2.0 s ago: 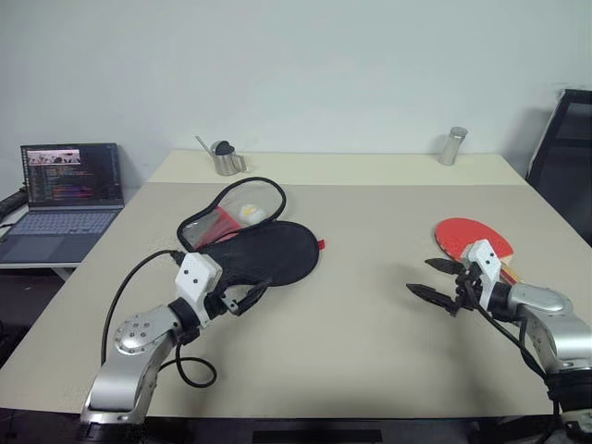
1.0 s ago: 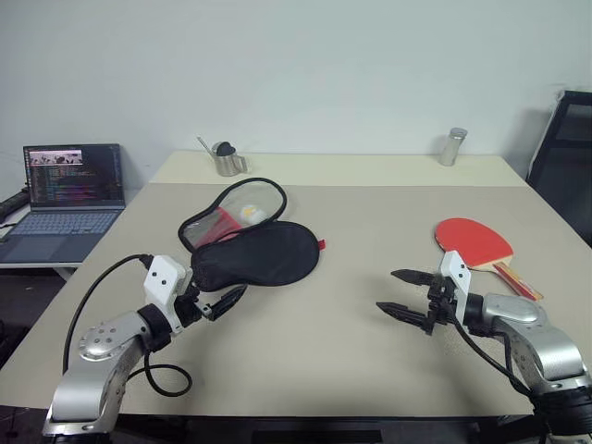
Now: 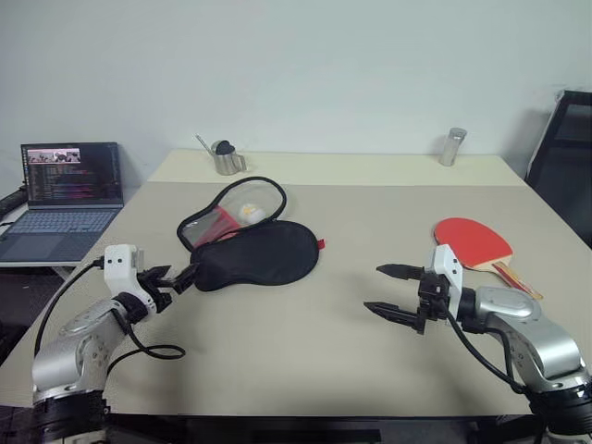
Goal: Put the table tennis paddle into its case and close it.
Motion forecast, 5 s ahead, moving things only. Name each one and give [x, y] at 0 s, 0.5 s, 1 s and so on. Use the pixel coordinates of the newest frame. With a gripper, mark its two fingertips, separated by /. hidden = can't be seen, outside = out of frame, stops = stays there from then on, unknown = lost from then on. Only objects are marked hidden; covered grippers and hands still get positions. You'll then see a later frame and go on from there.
red and black paddle case: [250, 236] [253, 234] [258, 234] [275, 238] [314, 242] [340, 240] [339, 241] [340, 241] [334, 239] [332, 236] [335, 240]
white and yellow keychain charm: [252, 215] [255, 213] [258, 213] [262, 213] [281, 216] [302, 217] [300, 217] [302, 216] [295, 216] stops
left gripper: [172, 265]/[200, 263] [200, 265]/[217, 257] [215, 270]/[223, 264] [239, 277]/[242, 273] [296, 281]/[299, 278] [326, 280]/[333, 279] [312, 300]/[329, 305] [276, 239]/[292, 254] [268, 225]/[284, 241] [271, 225]/[286, 241] [275, 229]/[289, 247]
right gripper: [376, 268]/[363, 303] [374, 265]/[361, 302] [373, 265]/[360, 302] [368, 256]/[358, 296] [374, 255]/[362, 295] [381, 256]/[367, 291] [389, 256]/[373, 284] [387, 262]/[367, 277] [368, 273]/[351, 277] [347, 275]/[337, 272] [354, 276]/[350, 273]

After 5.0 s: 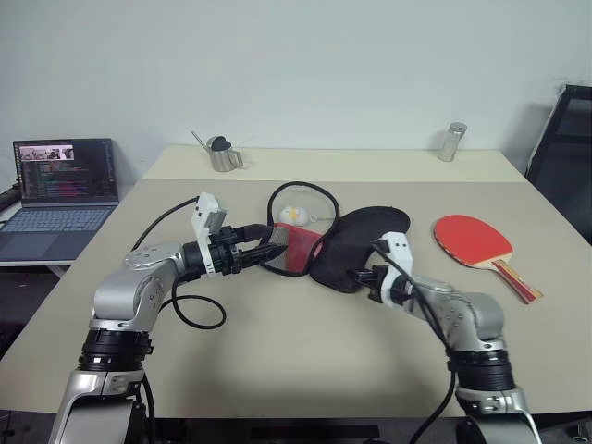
red and black paddle case: [334, 240] [351, 250] stops
red table tennis paddle: [479, 250] [479, 250] [479, 250] [479, 250] [481, 250] [481, 250] [472, 251] [469, 251] [468, 251] [448, 244] [411, 232]
left gripper: [275, 228]/[289, 246] [277, 236]/[291, 255] [281, 240]/[294, 258] [284, 241]/[297, 260] [294, 241]/[307, 261] [300, 239]/[313, 259] [300, 239]/[313, 258] [299, 239]/[312, 258] [298, 239]/[311, 259] [294, 235]/[306, 256] [287, 228]/[300, 250]
right gripper: [352, 276]/[347, 272] [389, 283]/[386, 280] [396, 279]/[391, 276] [412, 272]/[401, 271] [494, 253]/[465, 261] [518, 276]/[496, 278] [497, 278]/[472, 285] [488, 275]/[467, 280] [484, 270]/[469, 274] [463, 263]/[450, 267] [426, 254]/[413, 257]

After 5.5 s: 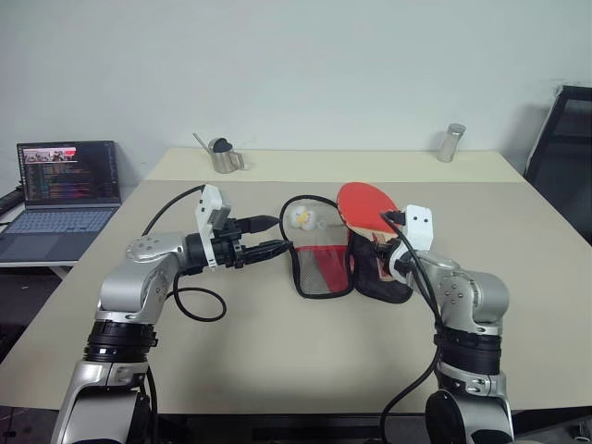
red table tennis paddle: [371, 219] [381, 236] stops
left gripper: [280, 220]/[293, 243] [280, 219]/[294, 242] [280, 218]/[294, 241] [280, 220]/[294, 243] [280, 222]/[294, 244] [281, 223]/[294, 246] [281, 225]/[295, 248] [284, 221]/[297, 246] [287, 218]/[299, 244] [289, 213]/[301, 241] [287, 211]/[298, 241]
right gripper: [386, 243]/[374, 246] [391, 256]/[379, 259] [391, 260]/[379, 263] [390, 261]/[376, 263] [388, 262]/[374, 265] [389, 261]/[374, 264] [389, 260]/[375, 263] [389, 260]/[374, 262] [388, 259]/[373, 262] [391, 257]/[368, 261] [394, 251]/[363, 257]

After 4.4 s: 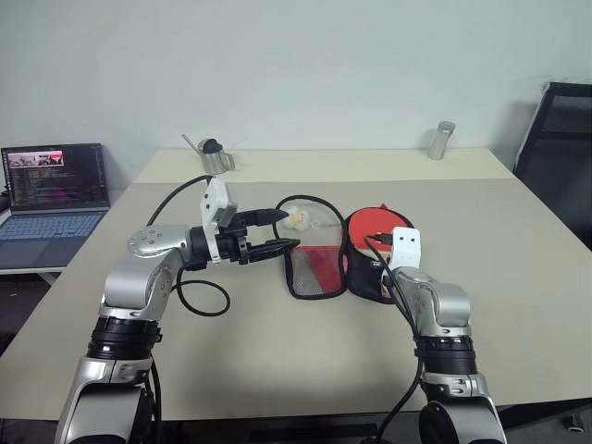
red and black paddle case: [346, 251] [346, 251] [346, 251] [346, 251] [346, 251] [346, 251] [348, 251] [355, 251] [371, 252] [387, 253] [391, 253]
red table tennis paddle: [379, 241] [380, 241] [381, 241] [381, 241] [381, 241] [381, 241] [383, 242] [385, 243] [388, 243] [392, 244] [393, 244]
white and yellow keychain charm: [297, 218] [297, 218] [297, 218] [297, 218] [297, 218] [297, 218] [299, 218] [301, 217] [305, 217] [308, 217] [310, 217]
left gripper: [290, 214]/[302, 241] [288, 211]/[298, 241] [287, 210]/[297, 241] [278, 213]/[289, 241] [255, 221]/[270, 243] [249, 231]/[267, 248] [262, 241]/[277, 258] [292, 243]/[306, 263] [336, 237]/[348, 260] [379, 231]/[390, 257] [343, 211]/[354, 237]
right gripper: [390, 258]/[369, 262] [394, 252]/[364, 258] [394, 249]/[361, 255] [394, 242]/[361, 249] [393, 228]/[362, 238] [399, 224]/[379, 231] [406, 231]/[395, 236] [415, 239]/[403, 249] [433, 243]/[417, 262] [452, 246]/[432, 276] [440, 248]/[414, 264]

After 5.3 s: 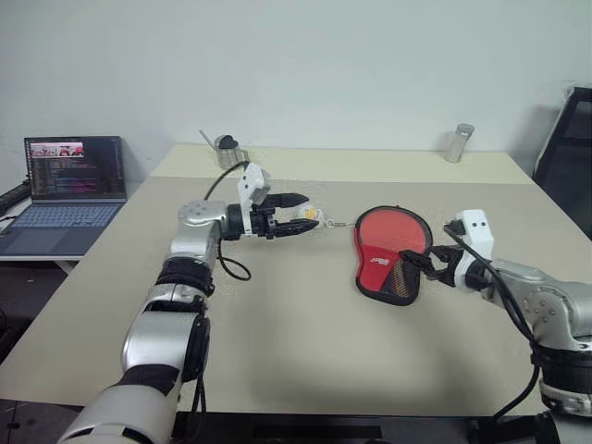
red and black paddle case: [392, 253] [388, 253] [385, 253] [383, 253] [381, 252] [375, 251] [374, 250] [360, 256] [334, 276] [331, 309] [333, 330]
red table tennis paddle: [394, 244] [390, 244] [387, 244] [385, 243] [382, 243] [376, 243] [375, 243] [361, 249] [335, 266] [331, 295] [333, 315]
white and yellow keychain charm: [311, 217] [308, 218] [306, 218] [304, 218] [301, 218] [296, 218] [294, 218] [294, 218] [296, 217] [292, 231] [295, 244]
left gripper: [310, 198]/[320, 222] [305, 194]/[315, 219] [301, 193]/[311, 218] [298, 192]/[308, 217] [297, 191]/[307, 217] [298, 191]/[307, 217] [292, 197]/[302, 222] [273, 230]/[280, 256] [257, 274]/[260, 301] [253, 291]/[252, 323] [255, 297]/[251, 330]
right gripper: [427, 249]/[399, 253] [414, 258]/[391, 259] [404, 263]/[385, 261] [401, 268]/[387, 262] [400, 270]/[391, 261] [391, 268]/[384, 260] [386, 266]/[382, 261] [372, 272]/[368, 268] [349, 289]/[345, 285] [348, 323]/[343, 319] [351, 344]/[347, 340]

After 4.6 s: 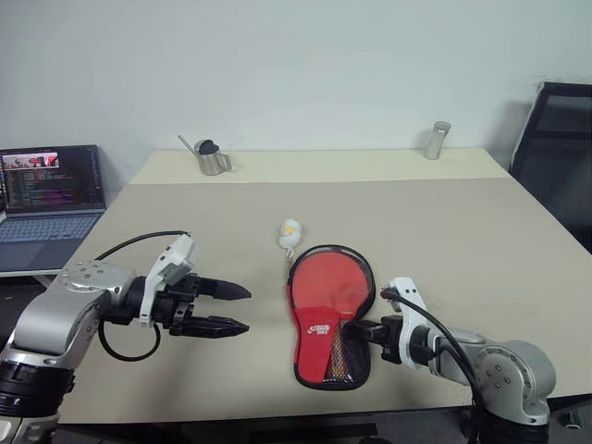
red and black paddle case: [331, 316] [333, 333] stops
red table tennis paddle: [331, 302] [333, 318] stops
white and yellow keychain charm: [290, 234] [296, 246] [292, 246] [292, 246] [294, 246] [296, 246] [296, 246] [295, 245] [289, 246] [300, 235] [311, 224]
left gripper: [252, 295]/[250, 327] [255, 297]/[252, 330] [258, 295]/[254, 328] [265, 291]/[264, 325] [261, 264]/[269, 288] [256, 236]/[274, 252] [279, 239]/[296, 255] [293, 242]/[310, 260] [283, 243]/[294, 254] [293, 233]/[304, 243] [303, 223]/[314, 232]
right gripper: [348, 330]/[343, 327] [352, 348]/[348, 343] [356, 350]/[349, 343] [388, 303]/[359, 318] [369, 287]/[341, 307] [350, 270]/[323, 295] [345, 273]/[319, 296] [343, 275]/[315, 296] [339, 279]/[312, 302] [342, 287]/[315, 308] [344, 294]/[318, 314]

